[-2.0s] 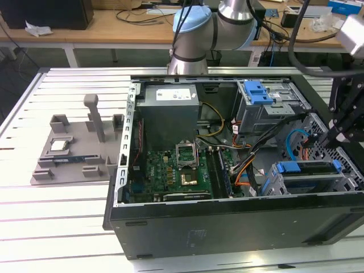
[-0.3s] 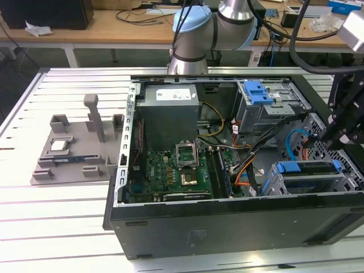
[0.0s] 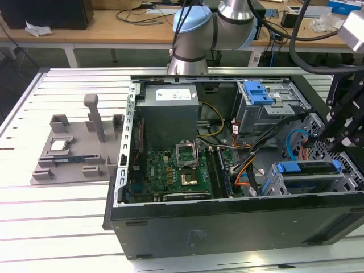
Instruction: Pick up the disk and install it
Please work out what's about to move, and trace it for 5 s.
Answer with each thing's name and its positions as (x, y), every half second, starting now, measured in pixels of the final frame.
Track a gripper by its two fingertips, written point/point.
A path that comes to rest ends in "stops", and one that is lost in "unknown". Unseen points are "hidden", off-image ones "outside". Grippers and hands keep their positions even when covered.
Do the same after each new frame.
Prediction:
black robot gripper: (316, 137)/(330, 150) (316, 136)/(329, 146) (316, 128)/(328, 142) (314, 128)/(324, 142) (312, 133)/(319, 143) (311, 136)/(317, 143) (311, 139)/(314, 143) (313, 142)/(317, 147) (318, 148)/(321, 153) (318, 152)/(322, 157) (318, 156)/(321, 161)

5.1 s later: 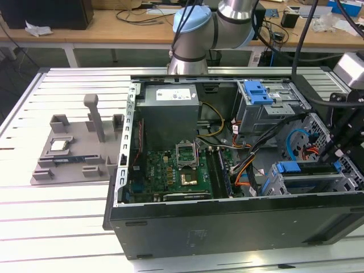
black robot gripper: (318, 156)/(321, 162) (316, 157)/(320, 162) (315, 157)/(319, 162) (315, 156)/(318, 162) (315, 157)/(318, 162) (314, 157)/(318, 163) (314, 158)/(318, 164) (313, 159)/(317, 165) (314, 156)/(319, 163) (318, 151)/(322, 158) (323, 143)/(327, 149)

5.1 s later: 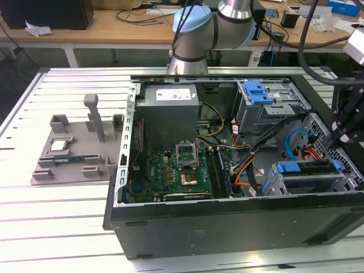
blue SATA cable: (297, 142) (297, 142) (297, 142) (297, 142) (297, 142) (297, 142) (297, 143) (297, 143) (297, 145) (297, 148) (297, 150)
black robot gripper: (324, 141)/(328, 147) (324, 140)/(328, 146) (325, 139)/(329, 145) (322, 139)/(326, 145) (318, 140)/(322, 145) (314, 140)/(318, 145) (310, 141)/(313, 145) (307, 143)/(310, 147) (307, 148)/(310, 153) (307, 153)/(310, 159) (307, 158)/(310, 163)

